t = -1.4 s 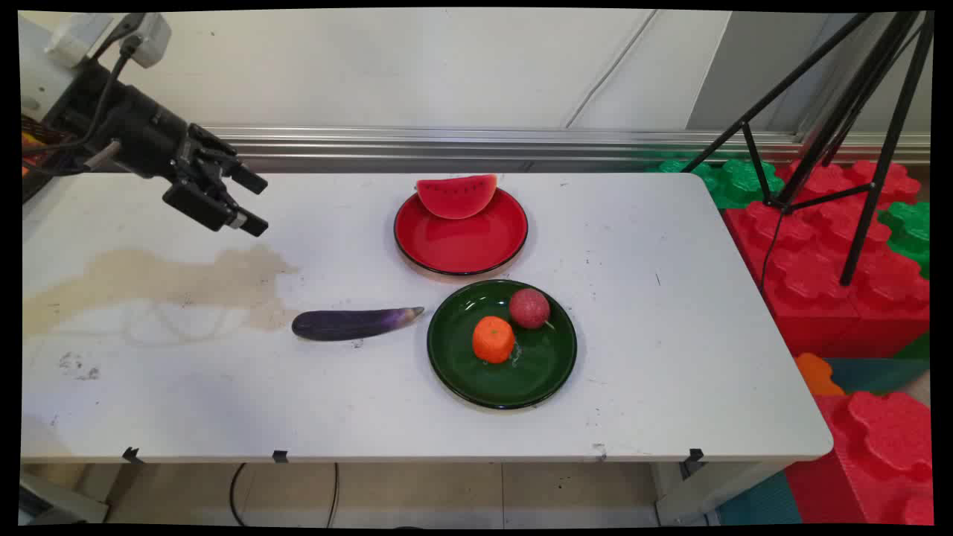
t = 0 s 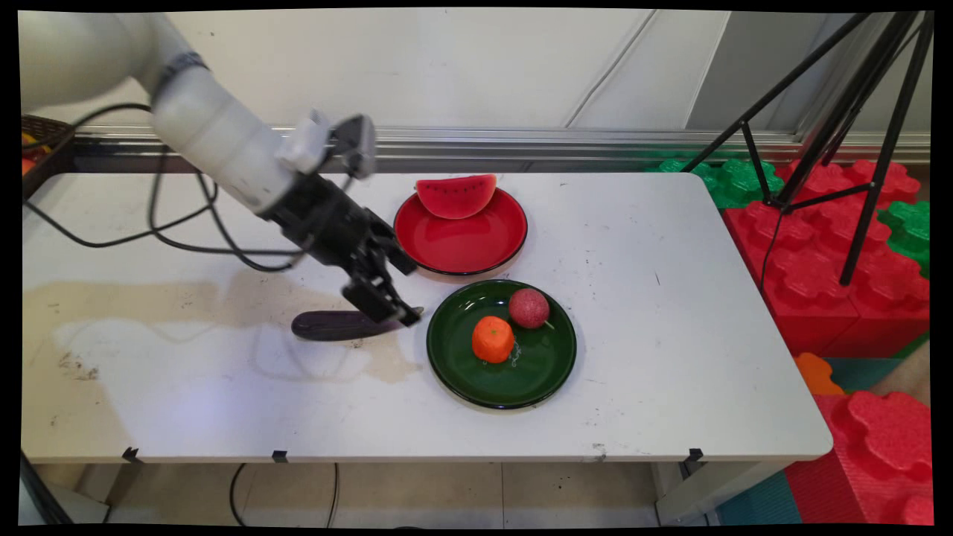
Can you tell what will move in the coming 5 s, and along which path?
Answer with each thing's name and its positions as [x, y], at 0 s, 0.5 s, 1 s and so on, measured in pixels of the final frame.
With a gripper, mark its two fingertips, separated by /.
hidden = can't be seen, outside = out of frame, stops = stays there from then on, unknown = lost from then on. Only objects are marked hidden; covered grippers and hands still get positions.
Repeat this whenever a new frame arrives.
orange carrot piece: [493, 339] [493, 339] [493, 339] [493, 339] [494, 339] [495, 337] [482, 323] [453, 294] [397, 275] [342, 260] [336, 268]
black robot gripper: [414, 319]/[412, 268] [441, 344]/[444, 296] [463, 355]/[467, 310] [483, 359]/[486, 316] [492, 357]/[494, 320] [495, 352]/[495, 322] [482, 338]/[482, 307] [452, 309]/[450, 277] [395, 290]/[394, 259] [341, 274]/[339, 243] [335, 280]/[334, 246]

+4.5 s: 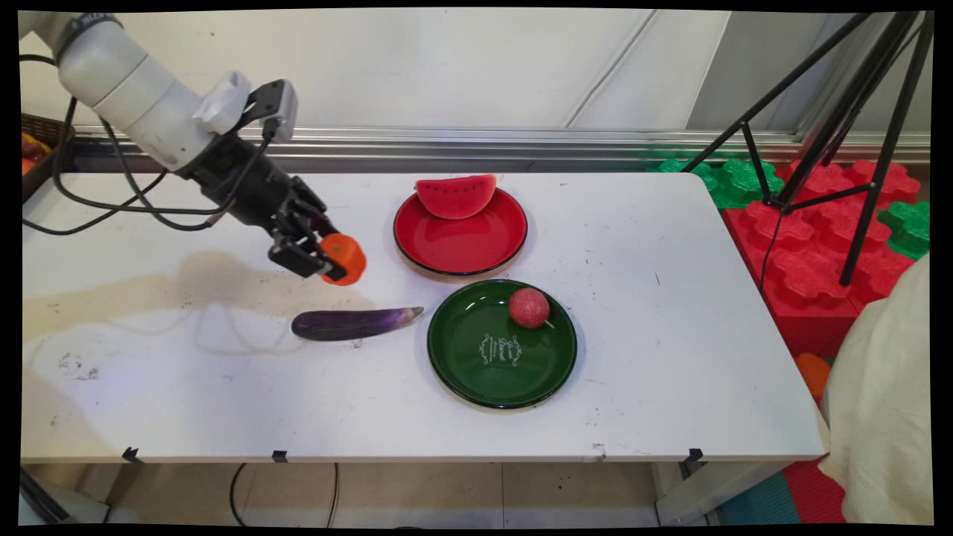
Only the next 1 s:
orange carrot piece: [343, 259] [336, 268] [330, 276]

